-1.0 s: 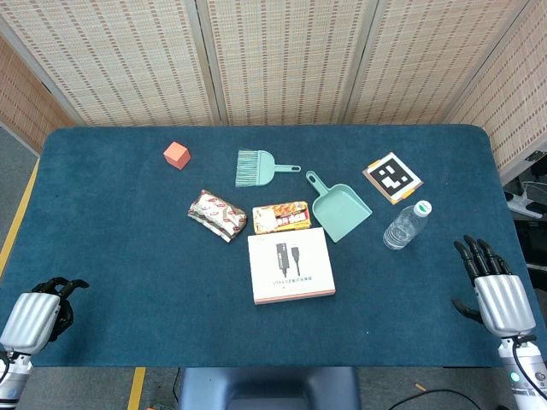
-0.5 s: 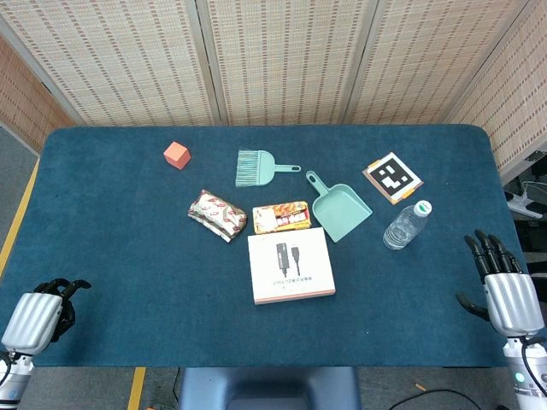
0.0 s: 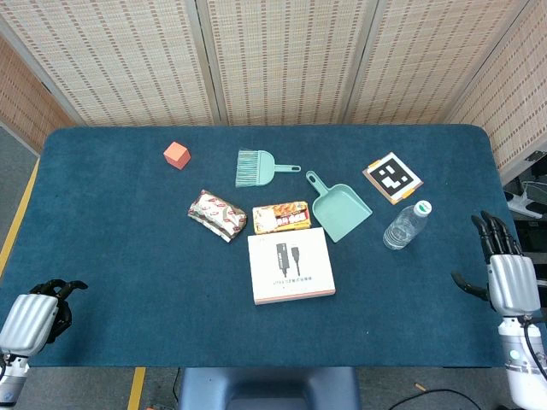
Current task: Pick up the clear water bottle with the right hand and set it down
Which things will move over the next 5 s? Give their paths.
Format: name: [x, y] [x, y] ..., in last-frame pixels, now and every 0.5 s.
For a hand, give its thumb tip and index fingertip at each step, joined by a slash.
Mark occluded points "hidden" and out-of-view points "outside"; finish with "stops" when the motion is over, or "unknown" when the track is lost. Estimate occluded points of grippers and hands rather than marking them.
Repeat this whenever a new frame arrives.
clear water bottle: [406, 225] [406, 225] [402, 225] [405, 225] [437, 210] [418, 219] [408, 219] [432, 203] [418, 216] [398, 229] [397, 225]
right robot hand: [452, 273]/[473, 217] [421, 247]/[437, 190] [393, 239]/[405, 185] [399, 225]/[404, 202] [431, 226]/[435, 191] [418, 231]/[418, 199] [409, 224]/[410, 200] [425, 215]/[428, 190] [416, 227]/[415, 200] [401, 233]/[399, 209] [395, 235]/[396, 212]

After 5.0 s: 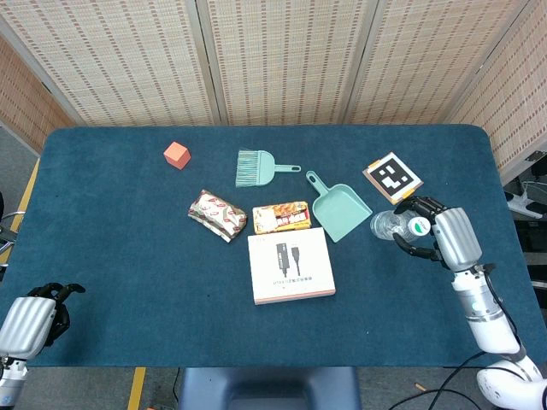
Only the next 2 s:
clear water bottle: [397, 225] [428, 218] [414, 225] [418, 227] [422, 226]
right robot hand: [395, 235]/[396, 212] [419, 224]/[421, 202] [410, 229]/[414, 208] [413, 235]/[420, 193] [426, 243]/[438, 186]

